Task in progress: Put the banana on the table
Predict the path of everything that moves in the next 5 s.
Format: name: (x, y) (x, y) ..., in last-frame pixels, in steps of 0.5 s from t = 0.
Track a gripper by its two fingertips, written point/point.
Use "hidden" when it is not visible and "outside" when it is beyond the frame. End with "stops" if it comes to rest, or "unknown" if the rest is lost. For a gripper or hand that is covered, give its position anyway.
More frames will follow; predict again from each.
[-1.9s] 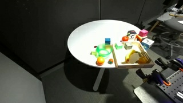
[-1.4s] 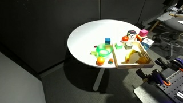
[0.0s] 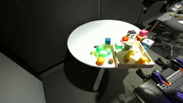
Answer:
gripper: (161, 13)/(145, 14) (158, 20)/(143, 22) (154, 24)/(141, 27) (154, 25)/(141, 27) (154, 28)/(140, 30) (153, 30)/(140, 33) (152, 32)/(138, 34) (147, 36)/(135, 37) (144, 41)/(132, 42) (142, 43)/(130, 43) (141, 46)/(130, 46)

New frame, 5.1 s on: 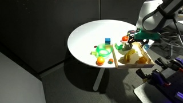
yellow banana: (130, 55) (130, 55) (130, 55) (130, 55) (130, 55) (130, 55) (131, 54) (131, 50) (131, 46) (129, 43) (126, 39)
gripper: (141, 47)/(130, 47) (140, 51)/(129, 50) (137, 52)/(127, 51) (135, 52)/(125, 52) (134, 53)/(124, 52) (133, 53)/(125, 53) (131, 53)/(127, 53) (132, 49)/(128, 50) (132, 45)/(127, 45) (130, 42)/(125, 42) (128, 38)/(123, 38)

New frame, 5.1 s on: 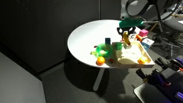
yellow banana: (126, 38) (124, 37) (122, 36) (122, 34) (121, 33) (121, 33) (120, 34) (117, 36) (111, 36) (106, 34) (106, 34)
gripper: (127, 38)/(123, 38) (125, 37)/(121, 37) (124, 35)/(120, 36) (123, 34)/(119, 34) (123, 32)/(119, 32) (122, 32)/(119, 32) (122, 33)/(118, 33) (123, 34)/(118, 34) (124, 34)/(116, 34) (123, 34)/(114, 34) (126, 34)/(116, 35)

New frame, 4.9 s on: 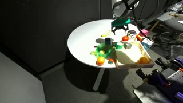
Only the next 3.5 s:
gripper: (125, 34)/(115, 35) (130, 33)/(120, 36) (134, 32)/(123, 36) (136, 29)/(126, 34) (137, 26)/(126, 30) (135, 22)/(124, 26) (136, 19)/(124, 22) (144, 18)/(131, 22)

